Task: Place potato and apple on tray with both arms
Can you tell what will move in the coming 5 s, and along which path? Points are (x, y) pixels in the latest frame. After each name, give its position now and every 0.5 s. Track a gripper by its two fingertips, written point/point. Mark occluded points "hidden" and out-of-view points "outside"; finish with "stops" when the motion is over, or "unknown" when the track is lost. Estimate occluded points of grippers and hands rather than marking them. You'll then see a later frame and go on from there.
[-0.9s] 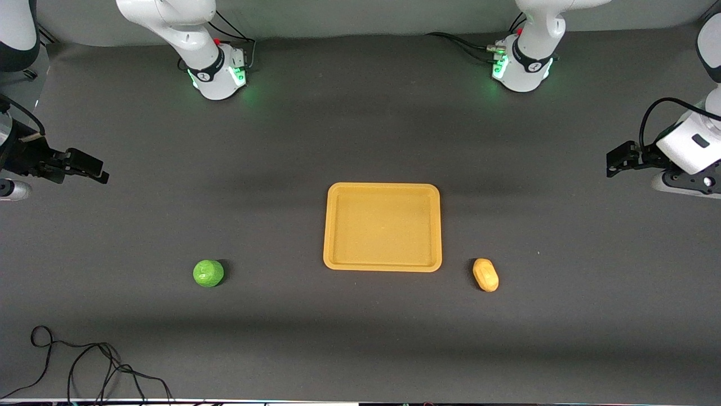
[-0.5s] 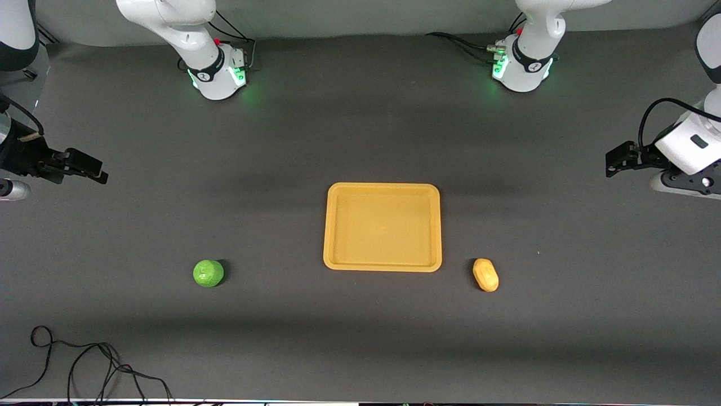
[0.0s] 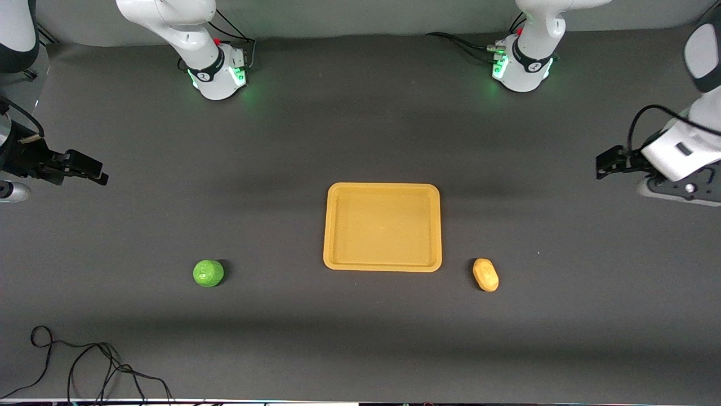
green apple: (208, 273) (208, 273) (208, 273) (208, 273) (208, 273) (208, 273) (208, 273) (208, 273) (208, 273) (200, 274) (146, 234)
yellow potato: (486, 274) (486, 274) (486, 274) (484, 273) (477, 268) hidden hidden hidden (425, 235) stops
robot's left gripper: (599, 176)/(644, 182) (527, 233)/(564, 234) (476, 278)/(508, 274) (467, 283)/(493, 280) (466, 273)/(485, 269) (426, 254)/(445, 251) (415, 244)/(434, 242) (416, 239)/(436, 237) (419, 238)/(447, 235) (496, 230)/(536, 229) (566, 202)/(612, 203)
robot's right gripper: (65, 181)/(105, 181) (64, 182)/(105, 183) (63, 183)/(104, 183) (65, 184)/(106, 182) (75, 189)/(116, 186) (100, 224)/(143, 218) (145, 264)/(181, 260) (179, 273)/(210, 269) (193, 277)/(222, 274) (193, 280)/(215, 278) (136, 240)/(164, 236)

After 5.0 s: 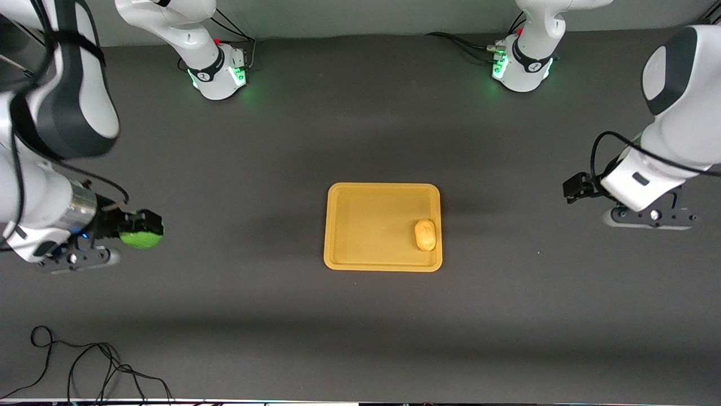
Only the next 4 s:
green apple: (141, 230) (229, 190) (324, 192) (382, 200) (380, 219) (379, 231) stops
robot's left gripper: (569, 200)/(615, 202) (594, 179)/(640, 182) (606, 172)/(651, 176) (611, 168)/(656, 173) (617, 166)/(663, 172) (610, 168)/(654, 175) stops
robot's right gripper: (132, 236)/(161, 232) (219, 194)/(250, 192) (346, 171)/(374, 173) (366, 213)/(390, 216) (369, 230)/(391, 233) (364, 233)/(393, 237) (352, 208)/(387, 215) (276, 170)/(319, 177) (150, 170)/(197, 173)

